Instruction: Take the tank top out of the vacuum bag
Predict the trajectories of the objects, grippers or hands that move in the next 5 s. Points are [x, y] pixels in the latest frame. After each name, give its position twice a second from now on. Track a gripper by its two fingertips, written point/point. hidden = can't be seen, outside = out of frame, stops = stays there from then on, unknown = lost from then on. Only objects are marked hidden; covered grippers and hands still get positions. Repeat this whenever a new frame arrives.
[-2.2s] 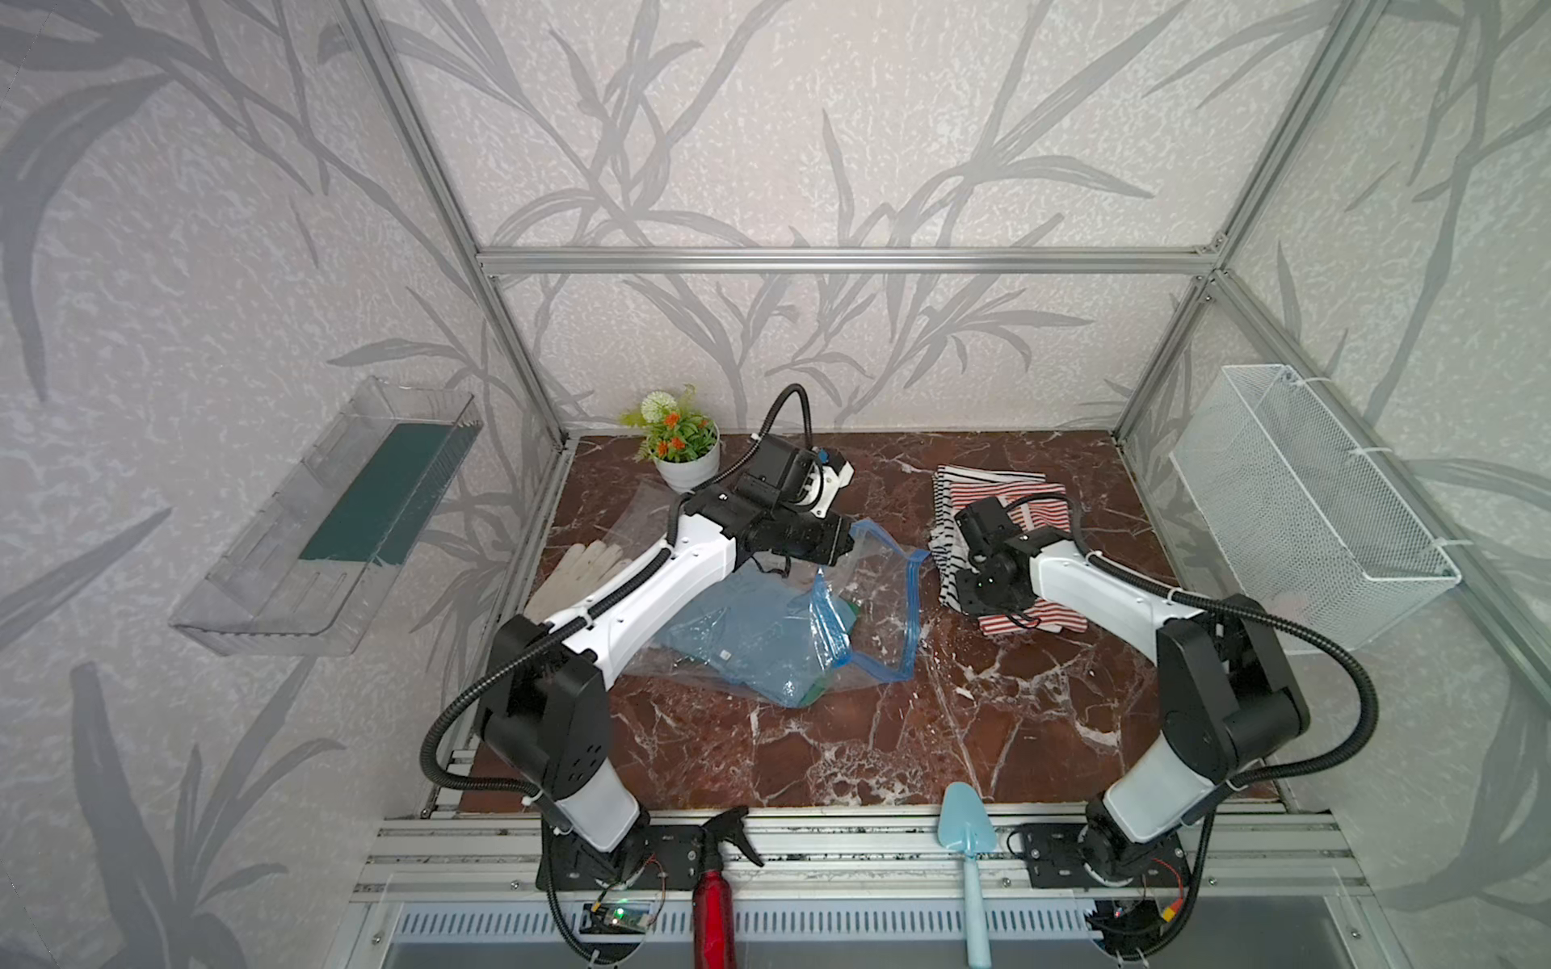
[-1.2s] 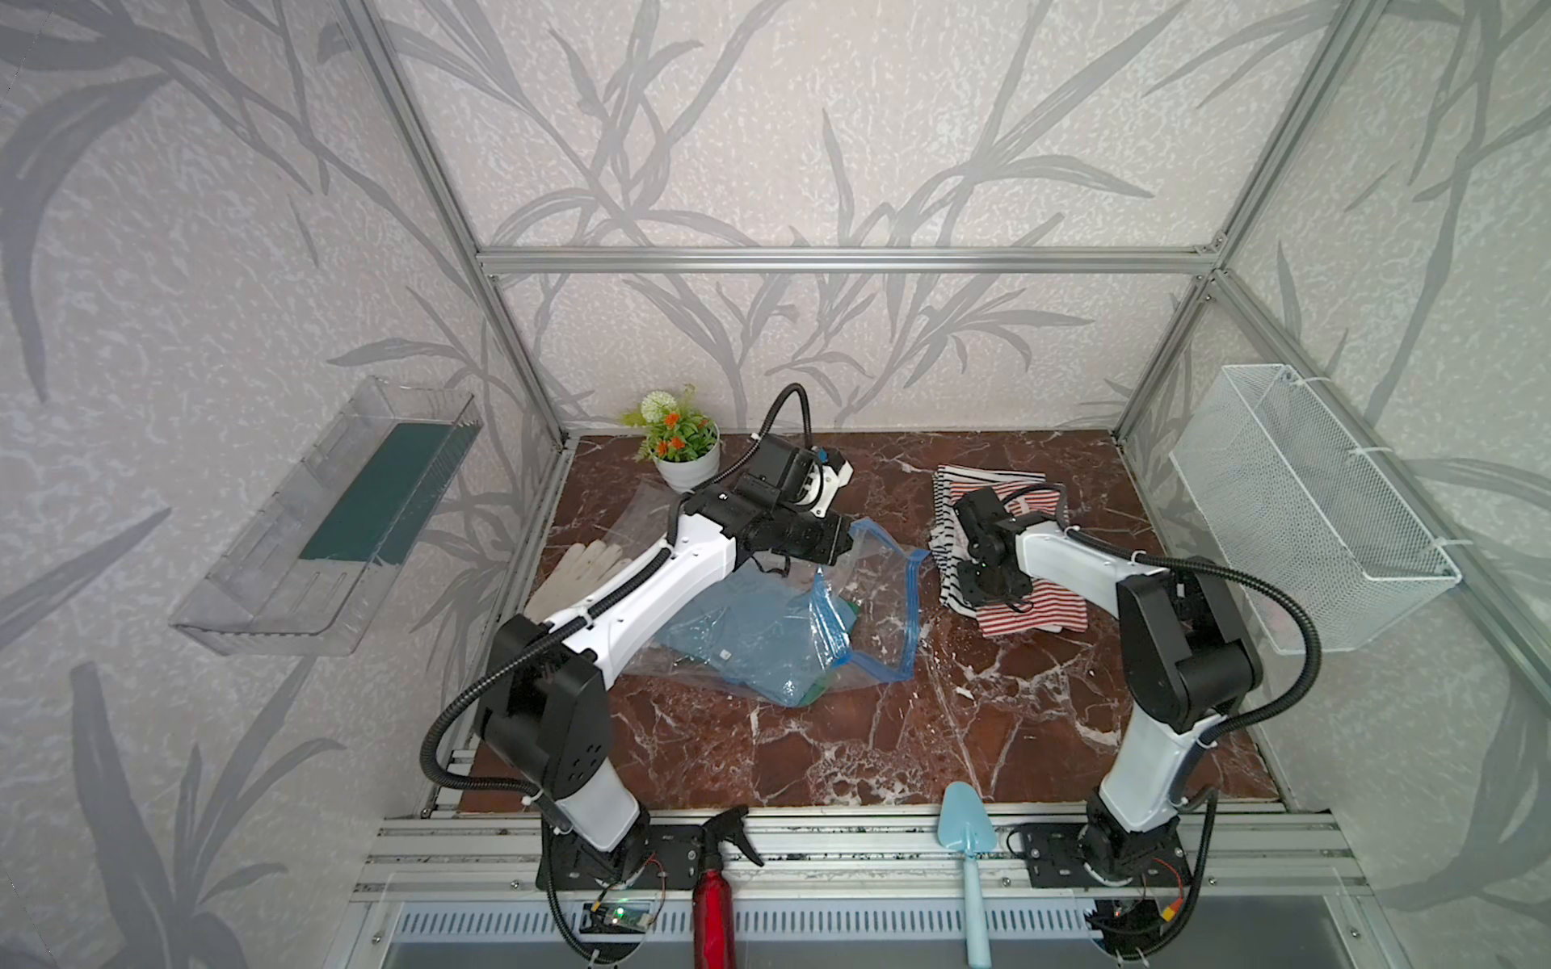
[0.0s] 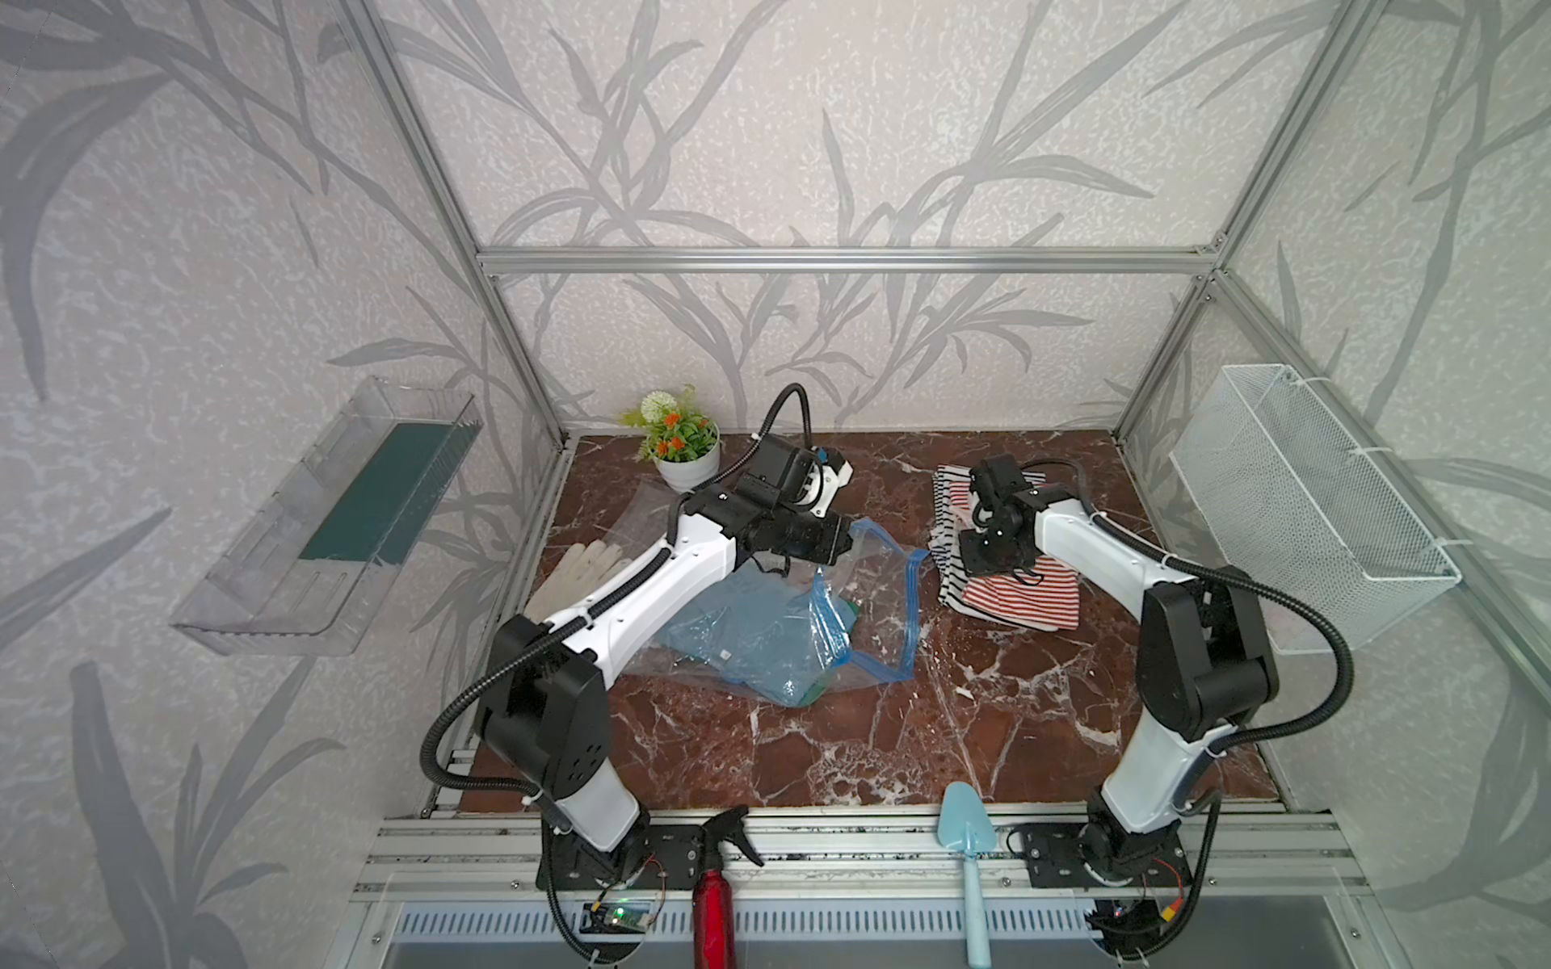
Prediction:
robot's right gripper: [975, 565]/[978, 565] [952, 568]/[963, 568] [944, 491]/[962, 490] [941, 478]/[956, 477] [949, 483]/[962, 483] [952, 483]/[954, 483] [953, 479]/[955, 479] [950, 438]/[951, 438] [953, 477]/[986, 478] [1069, 575]/[1095, 591] [1051, 589]/[1066, 600]

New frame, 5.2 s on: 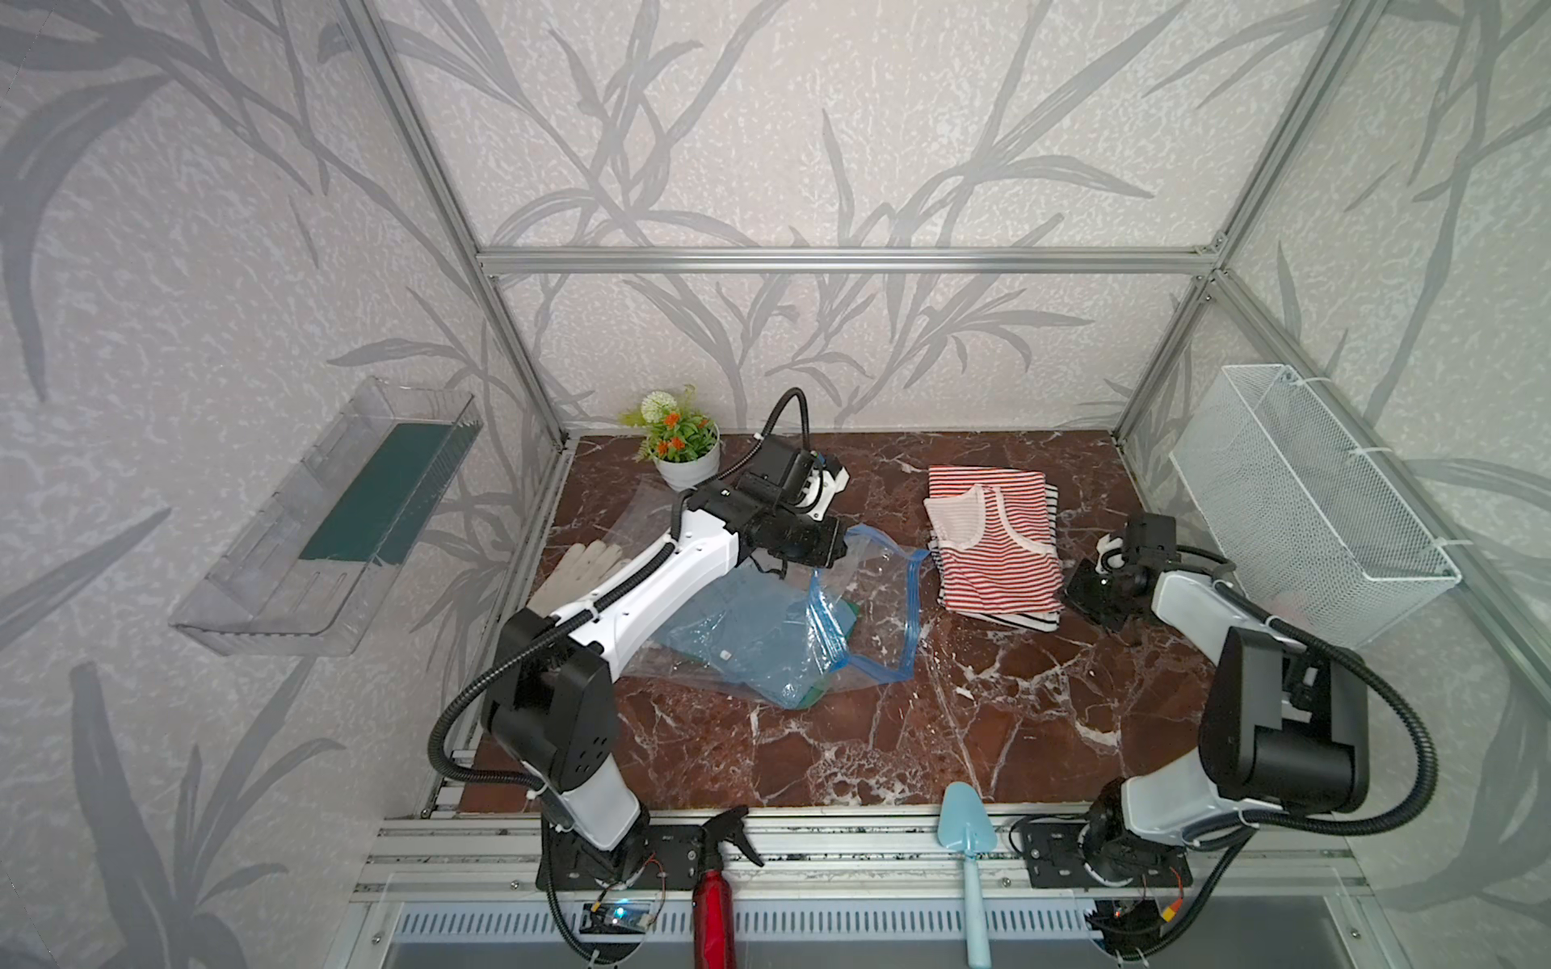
robot's right gripper: [1053, 594]/[1061, 600] [1054, 595]/[1055, 596] [1050, 609]/[1073, 625] [1024, 613]/[1048, 626] [1016, 589]/[1034, 602] [1035, 597]/[1053, 611] [1046, 611]/[1068, 625] [1023, 606]/[1074, 622] [914, 642]/[941, 644] [862, 638]/[875, 636] [843, 656]/[856, 654]

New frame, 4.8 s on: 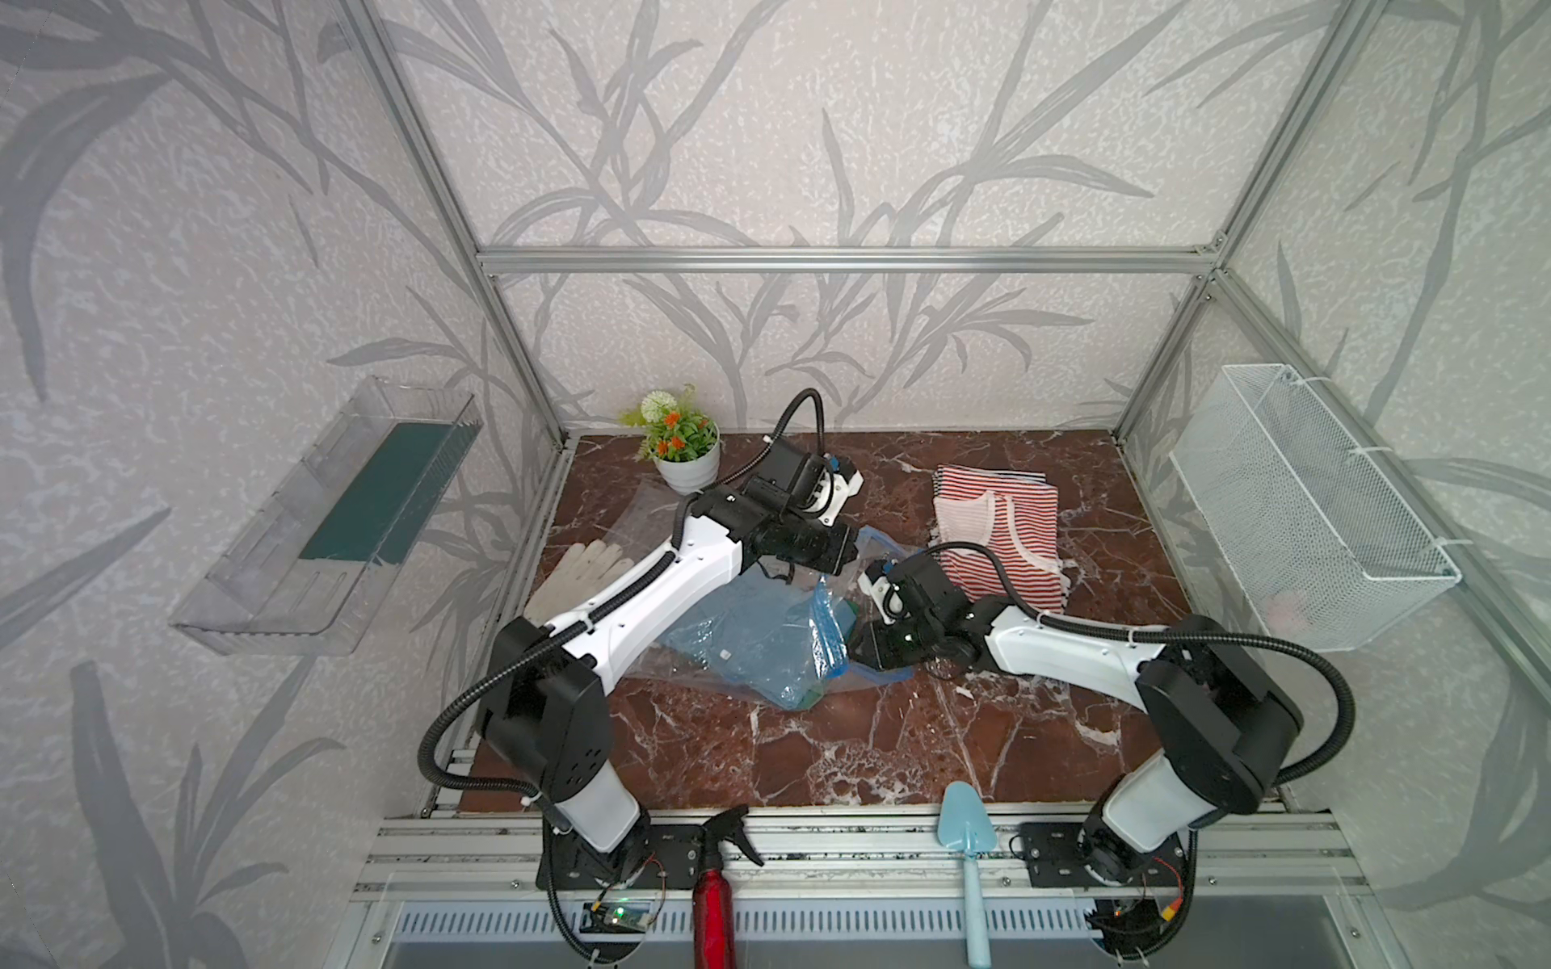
blue tank top: [756, 632] [756, 632] [756, 632] [756, 632] [756, 632] [757, 632] [762, 630] [782, 628] [823, 625] [848, 626] [848, 627]
robot's right gripper: [848, 654]/[860, 652] [833, 653]/[850, 652] [821, 649]/[837, 649] [820, 648]/[837, 649] [823, 647]/[831, 647] [824, 646]/[826, 646] [823, 630]/[824, 630] [847, 615]/[849, 615] [911, 610]/[912, 610] [921, 631]/[932, 635] [925, 626]/[955, 635]

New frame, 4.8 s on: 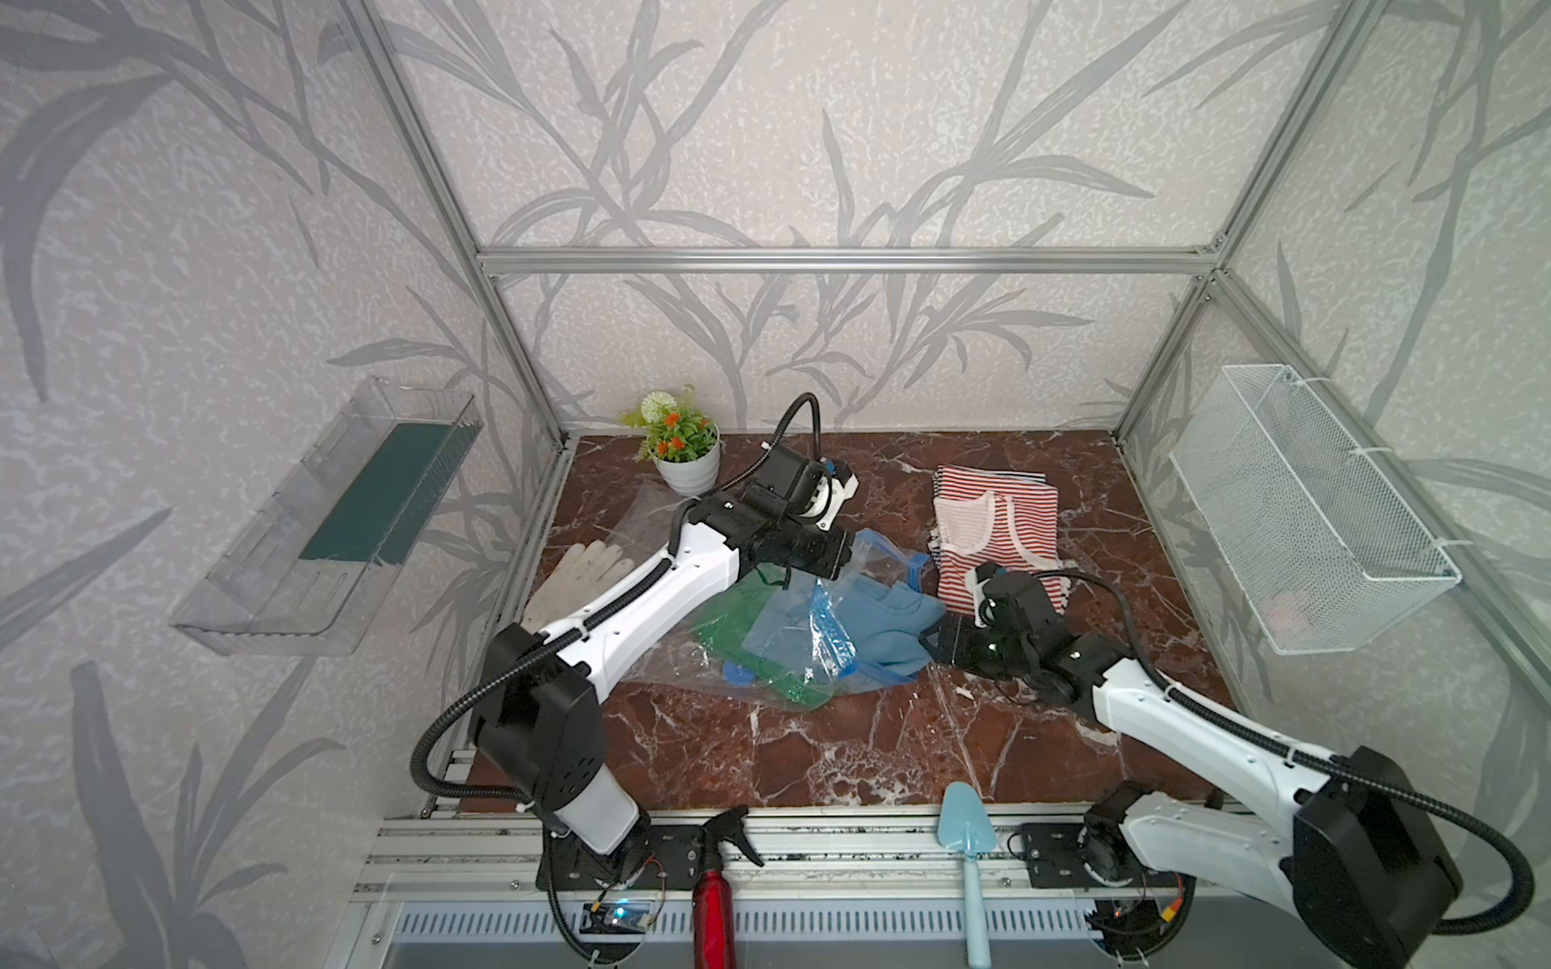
blue tank top: [851, 627] [846, 627] [834, 632] [853, 632] [883, 628] [902, 627] [919, 627] [943, 623] [989, 589] [987, 540] [994, 493]
robot's right gripper: [921, 636]/[947, 645] [911, 628]/[939, 631] [899, 636]/[905, 635] [919, 633]/[923, 633] [922, 606]/[925, 606] [931, 593]/[934, 594] [945, 589]/[948, 590] [958, 578]/[961, 579] [995, 541]/[998, 542] [1006, 487]/[1009, 489] [1013, 427]/[1015, 430]

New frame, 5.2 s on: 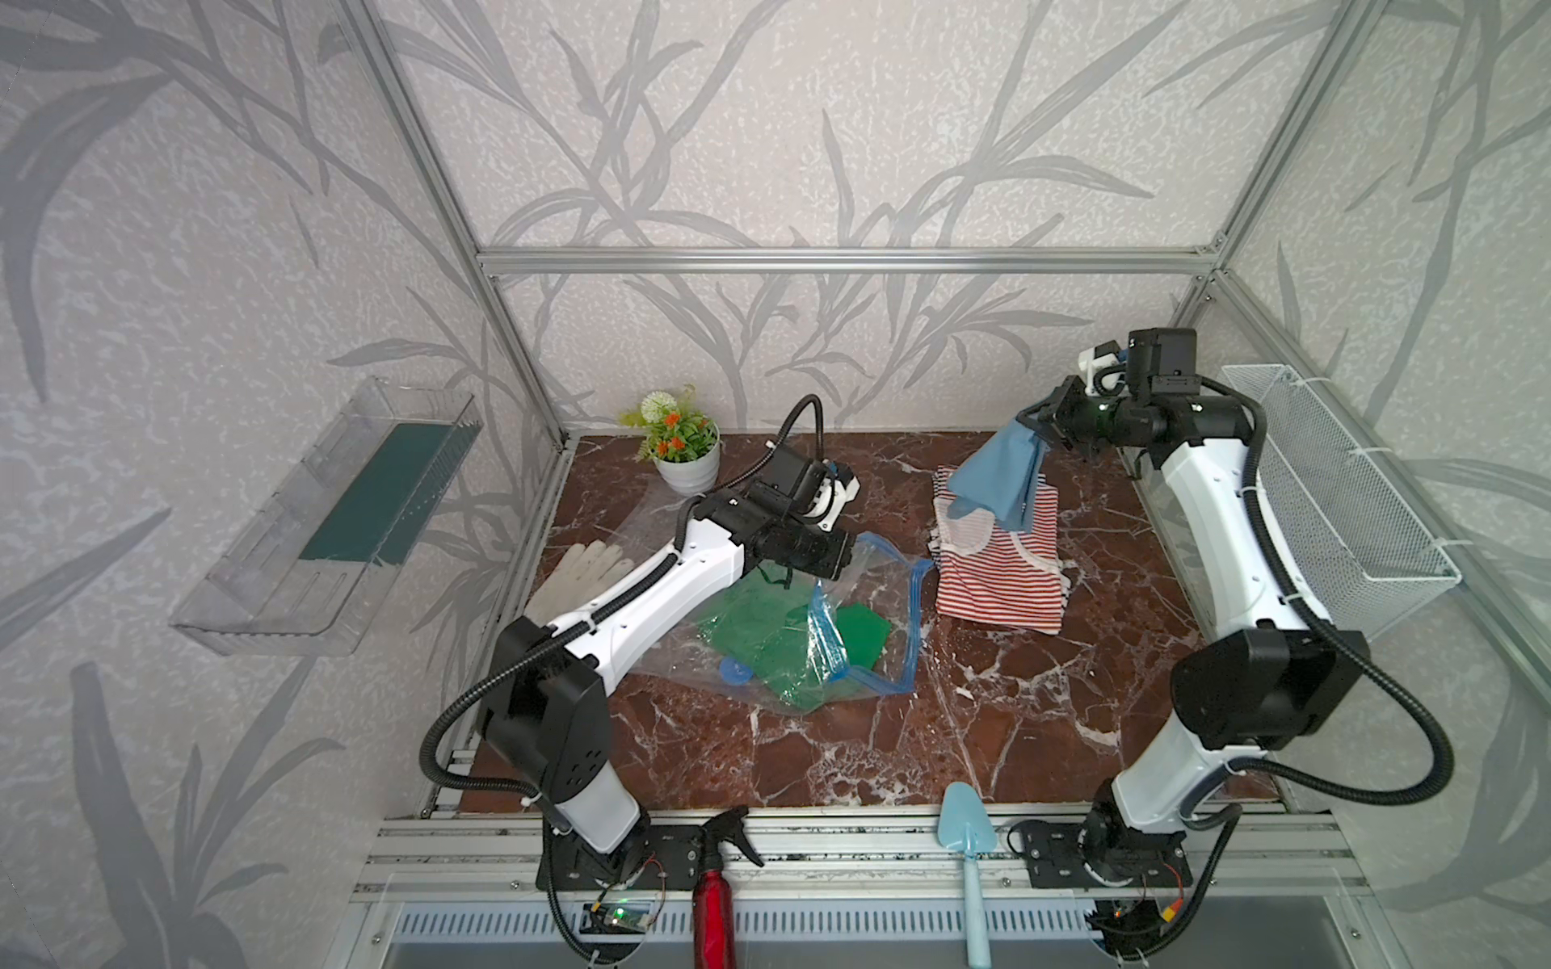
blue tank top: [999, 475] [1001, 414] [989, 482] [994, 500] [999, 518] stops
robot's right gripper: [1017, 415]/[1019, 418] [1019, 353]/[1021, 355] [1001, 436]/[1004, 438] [1031, 508]/[1034, 510] [1043, 555]/[1046, 558] [1070, 556]/[1092, 574] [1046, 546]/[1089, 556] [1001, 578]/[1026, 577] [993, 580]/[1020, 578] [998, 582]/[1024, 579] [1008, 582]/[1012, 582]

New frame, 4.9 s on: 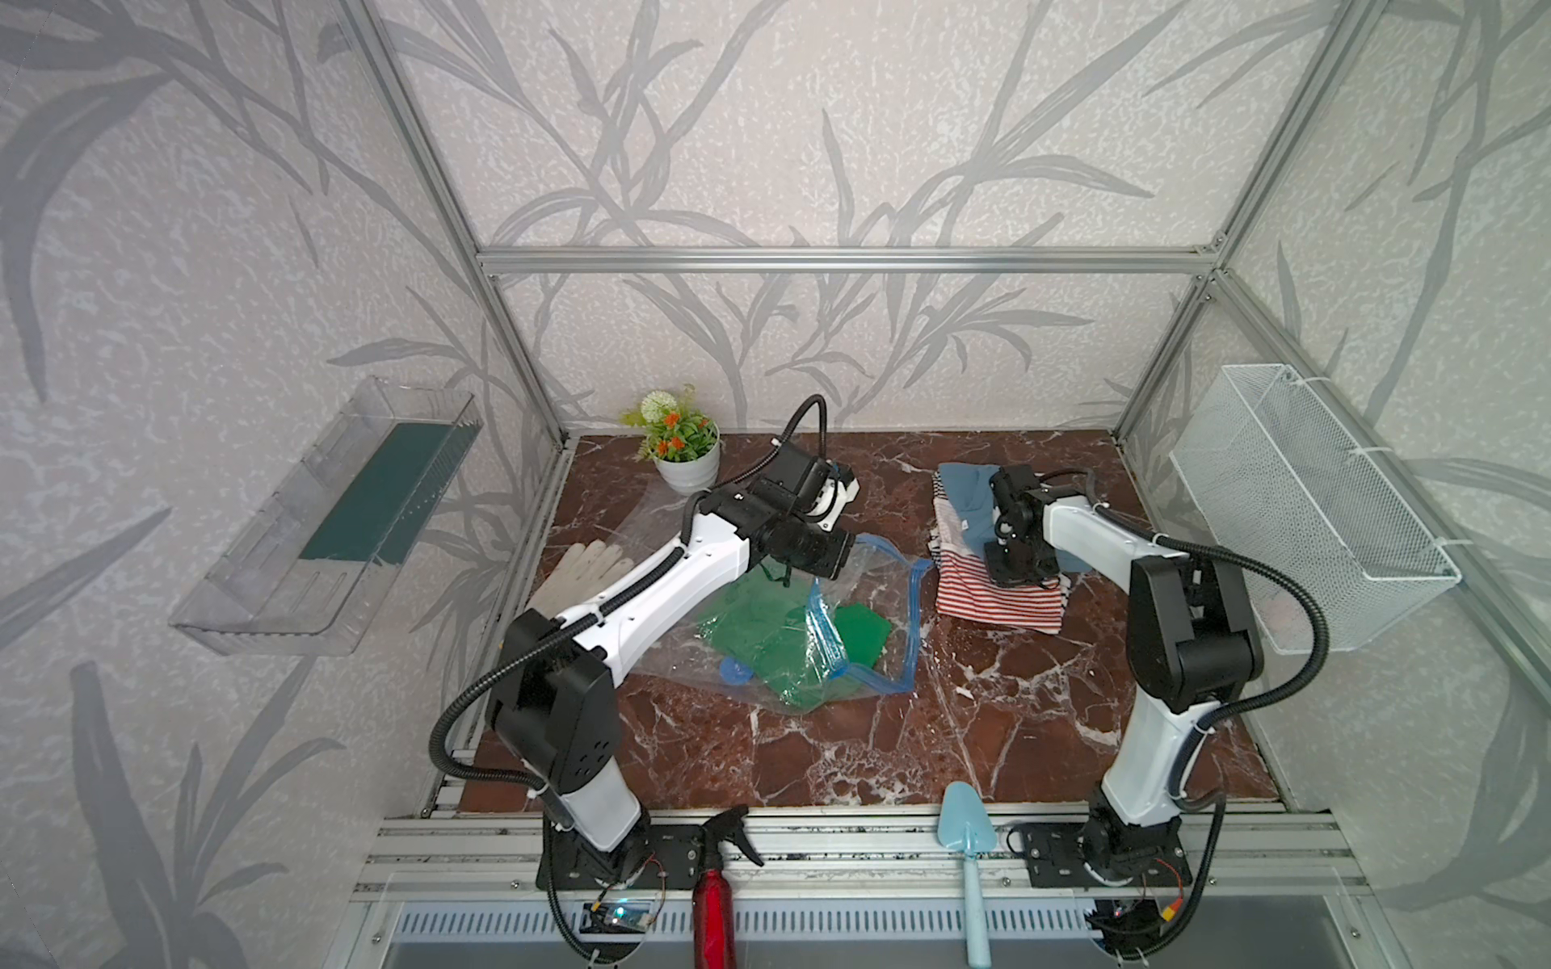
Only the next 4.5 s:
robot's right gripper: [1005, 582]/[1016, 580] [1003, 578]/[1005, 578] [981, 563]/[983, 564] [956, 582]/[958, 583] [998, 583]/[1016, 595] [1047, 531]/[1062, 545] [1026, 502]/[1039, 515] [1019, 499]/[1021, 501] [1025, 485]/[1026, 486] [1041, 486]/[1042, 487]

